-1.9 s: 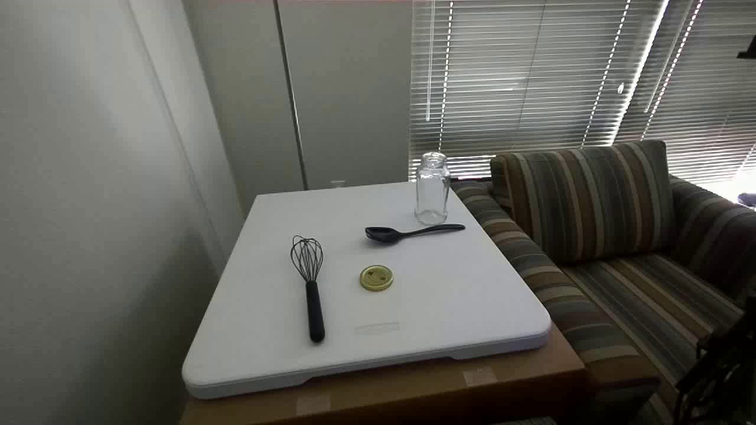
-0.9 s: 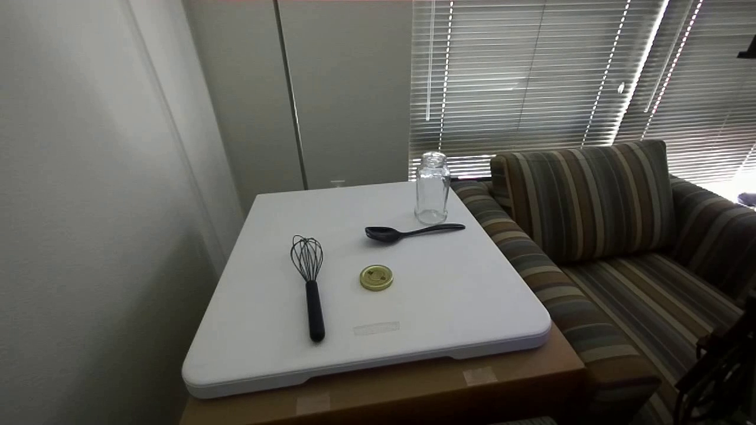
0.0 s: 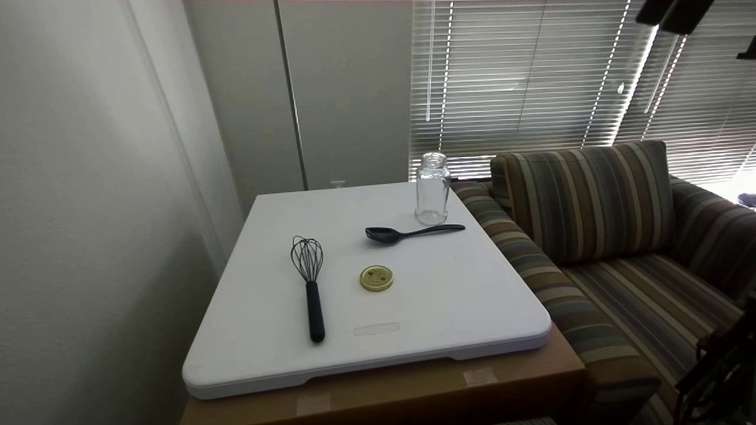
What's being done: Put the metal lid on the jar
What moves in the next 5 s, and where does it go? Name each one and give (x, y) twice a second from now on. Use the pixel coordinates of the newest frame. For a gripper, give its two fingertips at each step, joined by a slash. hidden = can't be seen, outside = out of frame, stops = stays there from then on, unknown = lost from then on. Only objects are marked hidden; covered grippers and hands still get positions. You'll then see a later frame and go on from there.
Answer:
gripper: (643, 17)/(669, 26) (613, 70)/(642, 88) (536, 143)/(549, 172) (482, 164)/(485, 191) (475, 167)/(477, 193) (436, 176)/(436, 201) (408, 213)/(408, 240) (397, 236)/(398, 266) (384, 262)/(385, 294) (385, 259)/(383, 291) (386, 252)/(383, 282)

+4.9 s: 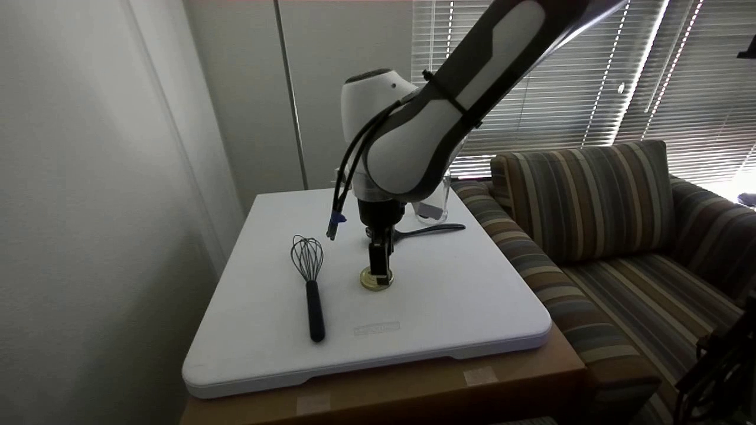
gold metal jar lid: (377, 277) (377, 277) (377, 277) (377, 277) (377, 280) (377, 282) (377, 283) (377, 283) (377, 277) (375, 235) (374, 220)
gripper: (387, 252)/(384, 282) (380, 254)/(376, 283) (377, 255)/(374, 284) (378, 255)/(376, 283) (376, 258)/(374, 287) (378, 270)/(373, 302) (378, 271)/(372, 300) (378, 273)/(372, 297) (376, 265)/(375, 290) (374, 224)/(373, 246) (373, 210)/(372, 230)

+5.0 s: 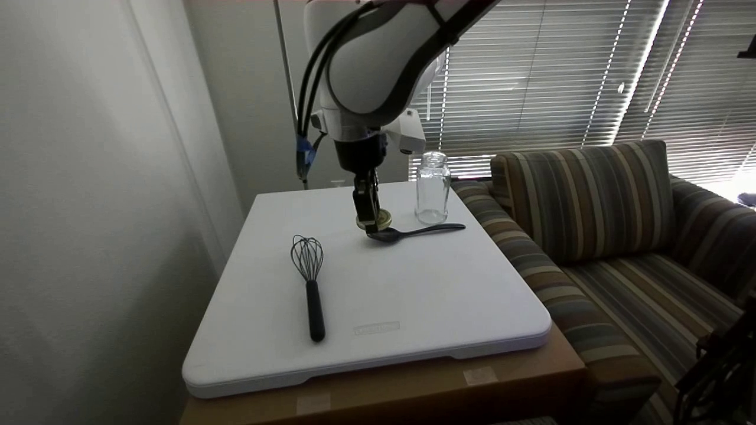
gold metal jar lid: (374, 220) (376, 192) (392, 149) (412, 120) (427, 125) (432, 138) (433, 150) (433, 155) stops
gripper: (373, 210)/(372, 230) (375, 189)/(372, 211) (394, 137)/(386, 156) (418, 108)/(404, 126) (440, 118)/(420, 132) (442, 145)/(422, 156) (444, 150)/(423, 161) (446, 153)/(423, 161) (446, 154)/(423, 161) (446, 150)/(415, 159) (440, 117)/(407, 128)

